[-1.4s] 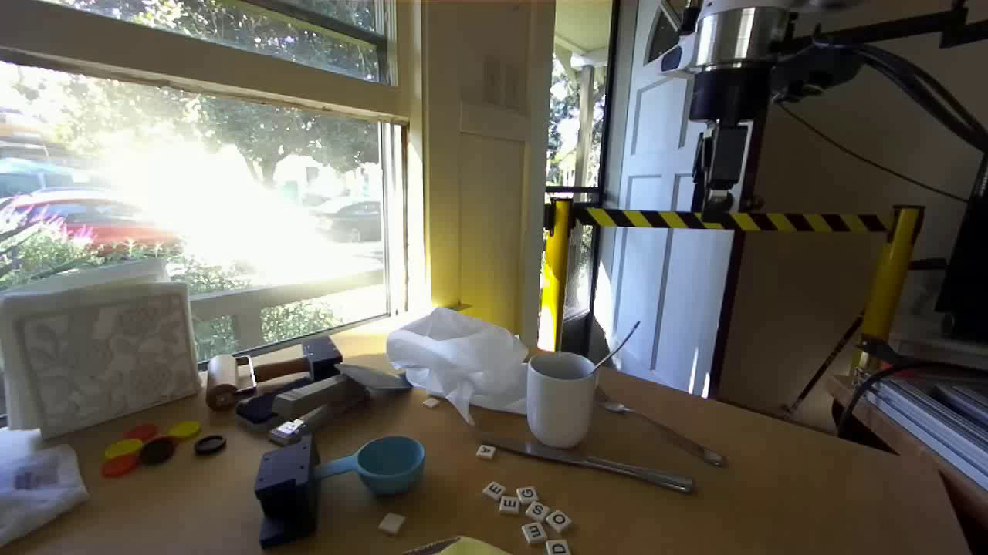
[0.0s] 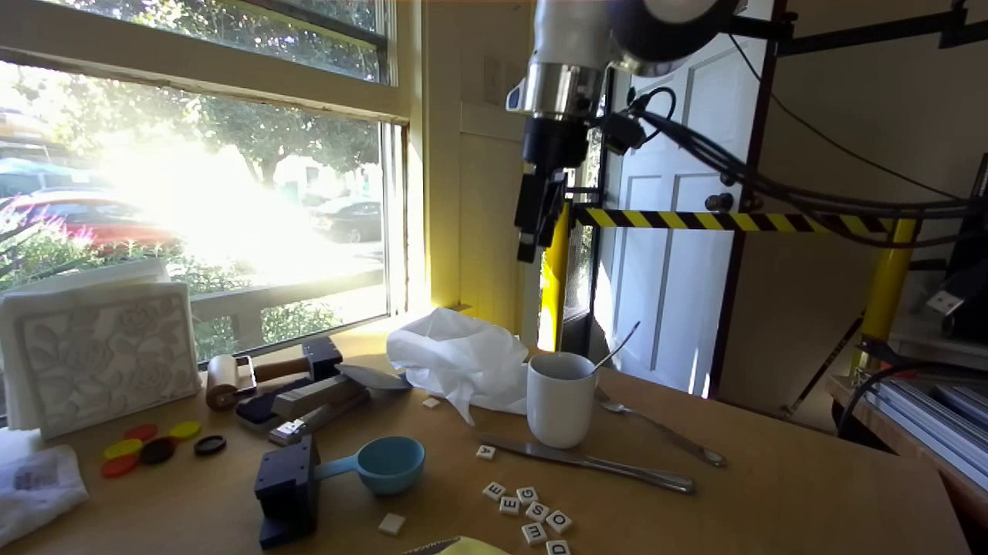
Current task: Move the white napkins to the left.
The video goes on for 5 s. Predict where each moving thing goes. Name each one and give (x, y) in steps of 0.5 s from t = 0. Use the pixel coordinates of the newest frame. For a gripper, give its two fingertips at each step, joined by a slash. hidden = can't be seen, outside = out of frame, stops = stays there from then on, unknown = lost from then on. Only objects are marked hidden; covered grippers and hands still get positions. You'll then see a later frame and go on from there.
crumpled white napkins: (460, 359) (460, 359) (460, 359) (461, 362) (463, 367) (459, 367) (451, 347) (436, 301) (394, 264) (322, 256) (251, 249)
gripper: (543, 247)/(526, 261) (511, 311)/(484, 329) (511, 319)/(483, 337) (491, 353)/(458, 372) (485, 380)/(451, 401) (471, 377)/(449, 389) (449, 360)/(446, 361) (432, 300)/(430, 301) (399, 261)/(397, 261) (298, 265)/(295, 265) (245, 266)/(242, 267)

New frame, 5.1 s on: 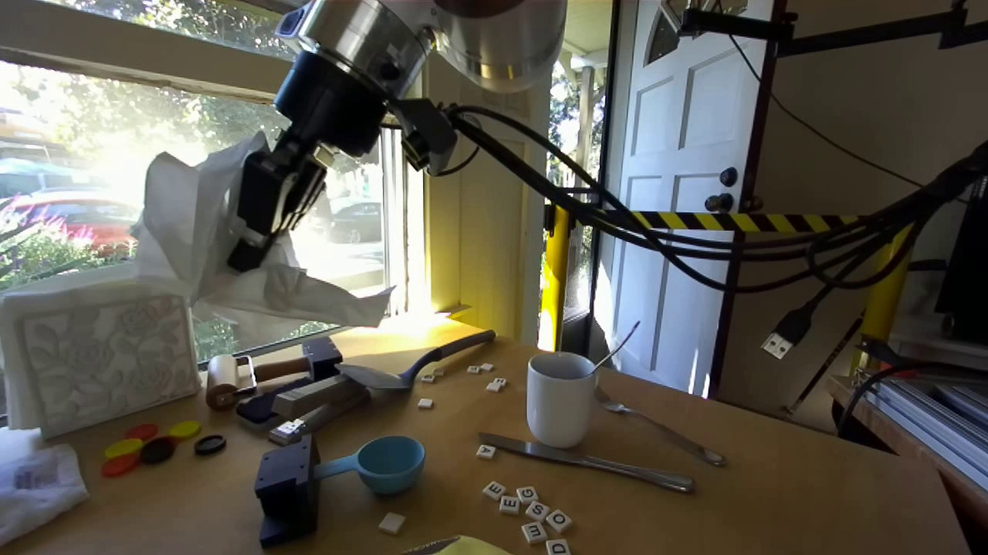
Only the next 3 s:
crumpled white napkins: (232, 247) (181, 291) (130, 335) (139, 372) (145, 426) (127, 476) (127, 476)
gripper: (244, 269)/(242, 270) (184, 298)/(181, 299) (141, 349)/(138, 351) (147, 387)/(144, 390) (162, 376)/(145, 392) (142, 289)/(94, 311) (60, 177)/outside

